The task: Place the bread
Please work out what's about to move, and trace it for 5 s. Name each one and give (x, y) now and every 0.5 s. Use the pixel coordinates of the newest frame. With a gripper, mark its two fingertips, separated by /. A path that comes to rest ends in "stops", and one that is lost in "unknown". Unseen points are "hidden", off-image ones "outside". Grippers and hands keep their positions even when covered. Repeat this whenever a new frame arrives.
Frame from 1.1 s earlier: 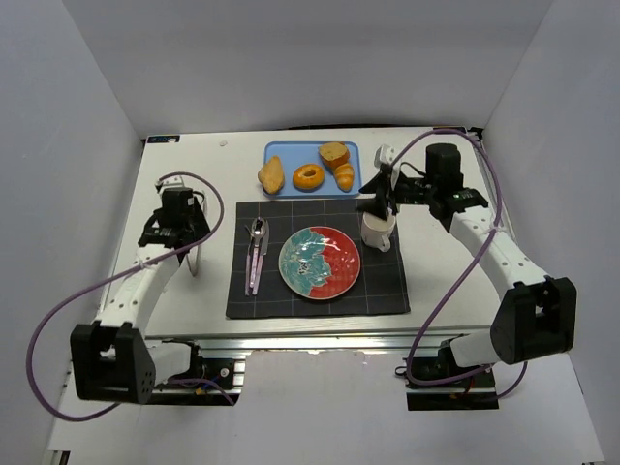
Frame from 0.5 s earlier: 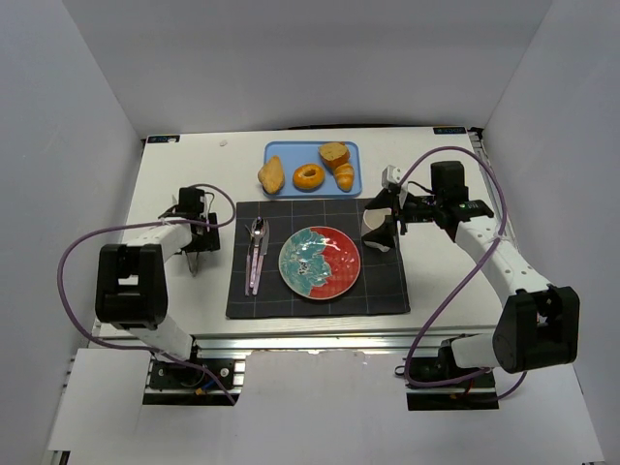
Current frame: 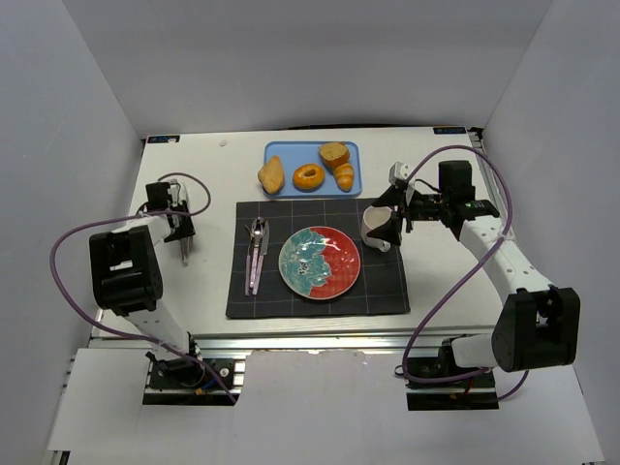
croissant: (344, 176) (344, 176) (344, 176) (344, 176) (344, 176) (344, 176) (344, 176) (347, 175) (351, 167) (349, 159) (329, 180)
bread slice: (333, 155) (333, 155) (333, 155) (333, 155) (333, 155) (333, 155) (333, 155) (334, 155) (338, 160) (339, 173) (339, 173)
metal tongs: (183, 223) (240, 207) (294, 193) (313, 188) (318, 192) (323, 196) (325, 195) (326, 193) (326, 188) (320, 187) (297, 206)
robot's left gripper: (181, 237)/(192, 234) (207, 227)/(211, 225) (291, 205)/(299, 202) (309, 198)/(318, 194) (314, 209)/(325, 205) (315, 206)/(327, 202) (318, 206)/(328, 202) (325, 201)/(330, 198) (324, 197)/(328, 194) (310, 193)/(314, 190) (279, 244)/(284, 243)
robot's right gripper: (366, 232)/(371, 206) (370, 225)/(376, 199) (382, 215)/(390, 191) (388, 211)/(398, 187) (389, 213)/(398, 189) (389, 213)/(398, 189) (389, 214)/(397, 190) (389, 215)/(398, 191) stops

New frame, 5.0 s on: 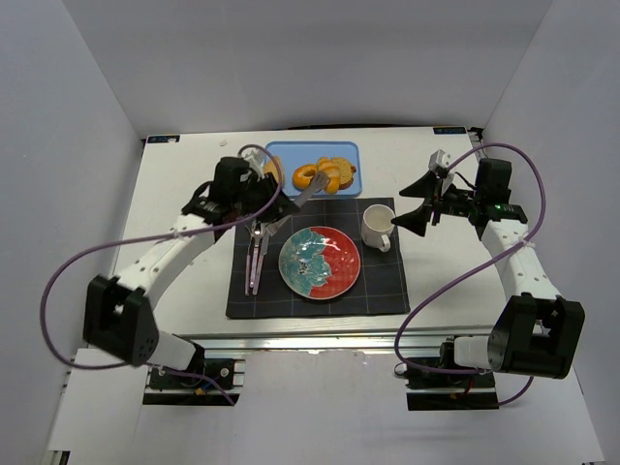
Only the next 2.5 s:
croissant: (329, 176) (322, 244) (321, 251) stops
metal tongs: (297, 202) (284, 266) (273, 256) (263, 242) hidden (201, 235)
robot's left gripper: (294, 211)/(299, 209) (278, 277)/(284, 276) (274, 279)/(287, 277) (246, 240)/(250, 240) (197, 249)/(201, 249) (185, 247)/(213, 248)
robot's right gripper: (391, 218)/(399, 193) (391, 219)/(398, 195) (391, 221)/(398, 196) (391, 222)/(398, 197) (393, 217)/(401, 191) (400, 201)/(418, 186)

